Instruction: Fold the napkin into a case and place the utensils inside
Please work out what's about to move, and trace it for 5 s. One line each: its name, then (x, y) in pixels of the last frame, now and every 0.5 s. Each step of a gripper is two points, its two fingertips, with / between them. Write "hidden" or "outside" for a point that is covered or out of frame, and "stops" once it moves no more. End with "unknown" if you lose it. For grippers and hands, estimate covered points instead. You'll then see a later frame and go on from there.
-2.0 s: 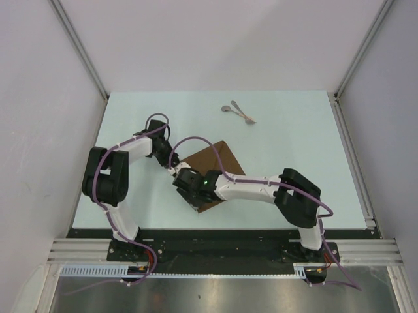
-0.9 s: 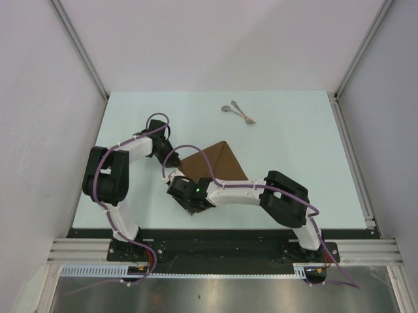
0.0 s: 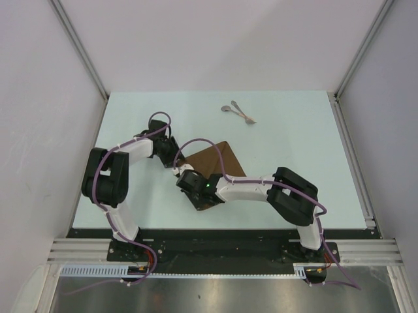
brown cloth napkin: (214, 175) (214, 173) (213, 174) (192, 183) (135, 192) (163, 195) (183, 197) (188, 197) stops
robot's left gripper: (178, 165)/(185, 161) (176, 167)/(182, 163) (180, 165)/(180, 165) (165, 156)/(165, 156) (123, 143)/(123, 143) (183, 161)/(183, 161) (206, 163)/(207, 163) (205, 149)/(213, 148) (217, 203)/(227, 206) (210, 202)/(218, 204) (209, 198)/(214, 198)
robot's right gripper: (198, 201)/(198, 201) (199, 196)/(199, 196) (197, 196)/(197, 196) (172, 200)/(172, 200) (124, 202)/(124, 202) (197, 205)/(197, 205) (215, 206)/(215, 206) (226, 204)/(232, 204) (218, 181)/(221, 182) (212, 174)/(215, 174) (216, 170)/(219, 170)

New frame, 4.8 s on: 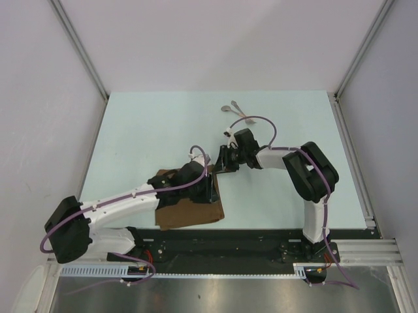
robot's left gripper: (211, 197)/(218, 198) (210, 203)/(219, 203) (219, 209)/(226, 211) (216, 214)/(222, 216) (219, 214)/(220, 214) (220, 215)/(220, 215) (224, 213)/(224, 213) (219, 200)/(227, 202) (178, 161)/(178, 161) (175, 171)/(175, 171) (186, 170)/(186, 170)
robot's right gripper: (213, 171)/(216, 172) (217, 169)/(218, 169) (214, 168)/(215, 169) (214, 169)/(214, 169) (214, 169)/(214, 169) (214, 169)/(214, 169) (214, 169)/(214, 169) (220, 173)/(220, 173) (208, 197)/(210, 197) (218, 216)/(218, 216) (222, 208)/(222, 208)

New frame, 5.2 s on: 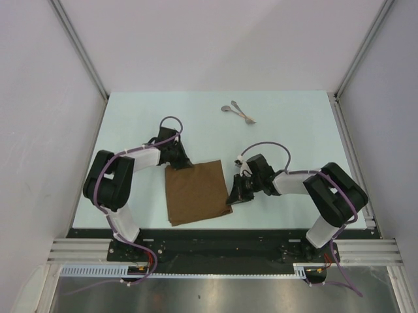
brown cloth napkin: (197, 192) (199, 192) (199, 192) (199, 192) (202, 186) (202, 186) (202, 186) (202, 186) (203, 187) (207, 187) (211, 187)
robot's left gripper: (192, 165)/(192, 165) (180, 157)/(184, 155) (164, 168)/(171, 164) (167, 172)/(169, 170) (167, 168)/(171, 166) (137, 148)/(148, 141) (126, 155)/(136, 146) (125, 158)/(136, 148) (124, 156)/(135, 146) (153, 162)/(163, 156) (173, 166)/(181, 161)
robot's right gripper: (227, 203)/(228, 203) (225, 175)/(233, 175) (219, 162)/(224, 163) (220, 161)/(221, 161) (224, 154)/(226, 155) (203, 160)/(217, 158) (165, 185)/(175, 182) (170, 192)/(179, 189) (179, 189)/(180, 189) (186, 189)/(186, 189) (191, 186)/(191, 186)

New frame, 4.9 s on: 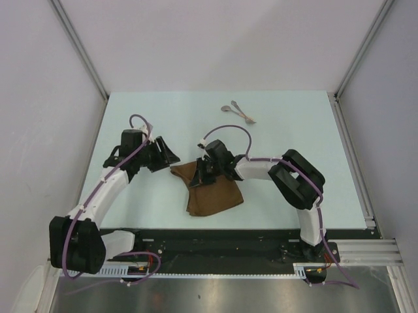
robot's left gripper: (170, 164)/(179, 159) (181, 170)/(189, 166) (192, 174)/(196, 172) (198, 175)/(199, 175) (202, 175)/(202, 175) (204, 176)/(204, 176) (203, 176)/(203, 176) (204, 176)/(204, 176) (203, 164)/(203, 163) (200, 166)/(200, 166) (203, 163)/(203, 163)
robot's right gripper: (191, 186)/(191, 186) (198, 184)/(198, 184) (204, 183)/(204, 183) (207, 183)/(207, 183) (209, 180)/(214, 181) (197, 187)/(203, 186) (196, 203)/(199, 202) (213, 208)/(215, 208) (213, 206)/(215, 206) (213, 201)/(216, 201) (214, 201)/(217, 200)

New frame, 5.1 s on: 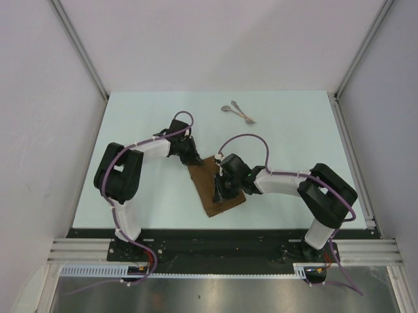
robot's left gripper: (203, 163)/(203, 163) (203, 161)/(203, 161) (200, 164)/(200, 164) (200, 165)/(200, 165) (198, 162)/(198, 162) (196, 175)/(196, 175) (199, 165)/(199, 165) (202, 162)/(202, 162) (204, 162)/(204, 162) (205, 162)/(205, 162) (203, 159)/(207, 158)
robot's right gripper: (215, 200)/(217, 200) (215, 188)/(223, 188) (206, 183)/(216, 182) (205, 181)/(210, 180) (208, 179)/(208, 179) (211, 175)/(211, 175) (215, 178)/(215, 178) (216, 177)/(216, 177) (216, 180)/(219, 180) (210, 202)/(213, 201) (216, 199)/(218, 199)

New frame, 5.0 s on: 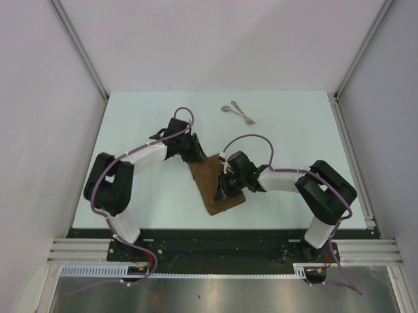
robot's left gripper: (204, 160)/(207, 159) (202, 179)/(202, 179) (204, 177)/(204, 177) (203, 177)/(203, 177) (202, 175)/(202, 175) (202, 179)/(203, 179) (220, 187)/(228, 187) (223, 187)/(233, 187) (215, 180)/(229, 179) (220, 176)/(234, 175) (223, 178)/(236, 179)
robot's right gripper: (216, 199)/(218, 199) (215, 197)/(217, 197) (204, 203)/(206, 202) (220, 211)/(223, 211) (204, 204)/(207, 203) (218, 193)/(224, 193) (241, 184)/(252, 186) (242, 194)/(247, 195) (241, 198)/(241, 198) (234, 195)/(242, 196) (251, 194)/(263, 198)

